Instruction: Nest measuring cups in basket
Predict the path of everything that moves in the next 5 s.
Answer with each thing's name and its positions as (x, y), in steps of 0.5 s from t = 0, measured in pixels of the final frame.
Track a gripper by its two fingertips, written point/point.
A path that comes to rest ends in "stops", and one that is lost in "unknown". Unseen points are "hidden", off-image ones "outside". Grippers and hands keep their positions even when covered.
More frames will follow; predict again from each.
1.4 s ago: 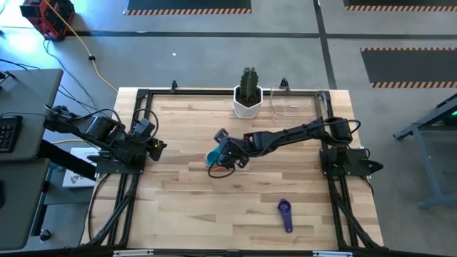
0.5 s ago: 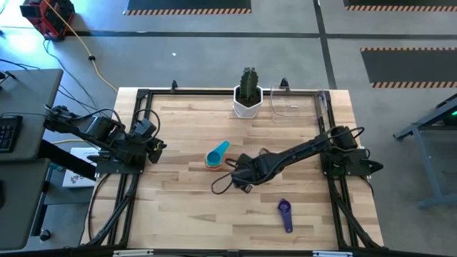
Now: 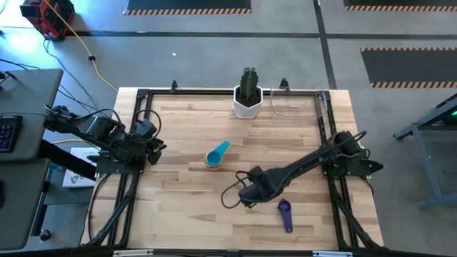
purple measuring cup: (286, 214) (286, 214) (286, 214) (286, 214) (286, 214) (286, 214) (285, 214) (268, 199) (246, 180) (224, 162) (219, 159)
robot's right gripper: (261, 191)/(263, 190) (272, 205)/(275, 204) (276, 212)/(279, 211) (277, 213)/(280, 211) (275, 216)/(278, 215) (275, 213)/(281, 210) (279, 210)/(282, 209) (272, 202)/(272, 202) (242, 173)/(242, 173) (224, 159)/(224, 159) (216, 162)/(216, 162)

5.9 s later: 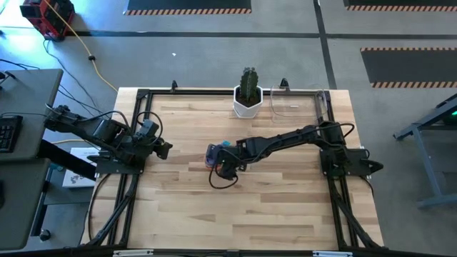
robot's right gripper: (218, 160)/(216, 159) (218, 158)/(216, 157) (218, 159)/(216, 157) (219, 160)/(216, 157) (222, 153)/(220, 149) (222, 153)/(222, 148) (214, 147)/(216, 142) (211, 137)/(214, 127) (218, 145)/(214, 134) (224, 151)/(218, 141) (225, 153)/(218, 144)

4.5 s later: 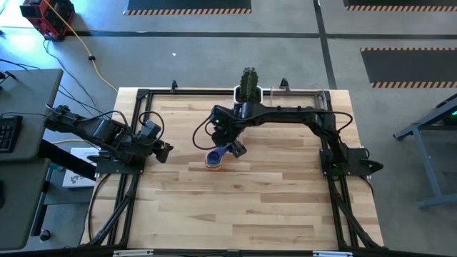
robot's right gripper: (224, 151)/(218, 141) (225, 153)/(218, 144) (226, 154)/(220, 146) (227, 152)/(220, 144) (226, 153)/(219, 145) (225, 154)/(221, 149) (227, 153)/(224, 149) (227, 153)/(224, 149) (227, 152)/(225, 148) (229, 154)/(227, 150) (230, 156)/(229, 151)

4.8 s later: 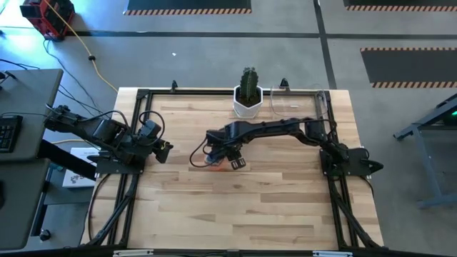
purple measuring cup: (217, 153) (224, 147) (230, 140) (251, 126) (281, 105) (293, 86) (292, 95) (292, 104) stops
teal measuring cup: (217, 154) (223, 148) (230, 141) (250, 126) (280, 106) (291, 87) (290, 96) (290, 105) stops
orange measuring cup: (217, 156) (224, 149) (230, 143) (250, 128) (278, 108) (289, 89) (289, 97) (289, 106) stops
coral red measuring cup: (218, 158) (224, 151) (231, 145) (250, 130) (278, 109) (288, 90) (288, 99) (288, 107) stops
robot's right gripper: (230, 156)/(228, 151) (232, 154)/(231, 149) (239, 147)/(239, 142) (262, 137)/(262, 132) (289, 119)/(291, 114) (299, 100)/(302, 96) (298, 103)/(301, 99) (300, 112)/(302, 108) (300, 113)/(302, 109) (300, 115)/(302, 108) (300, 111)/(303, 104)

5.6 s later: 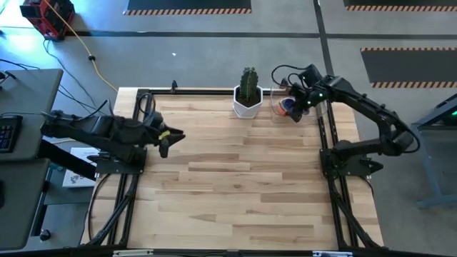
robot's left gripper: (182, 132)/(184, 135) (184, 122)/(185, 125) (176, 129)/(176, 134) (177, 139)/(177, 143) (180, 142)/(180, 146) (180, 142)/(180, 146) (180, 142)/(180, 146) (180, 138)/(180, 142) (179, 136)/(180, 140) (177, 129)/(179, 133) (177, 129)/(179, 134)
robot's right gripper: (285, 114)/(288, 109) (269, 118)/(272, 113) (262, 125)/(265, 121) (259, 124)/(262, 120) (274, 121)/(275, 113) (299, 120)/(300, 113) (285, 142)/(284, 136) (282, 150)/(281, 144) (282, 161)/(281, 154) stops

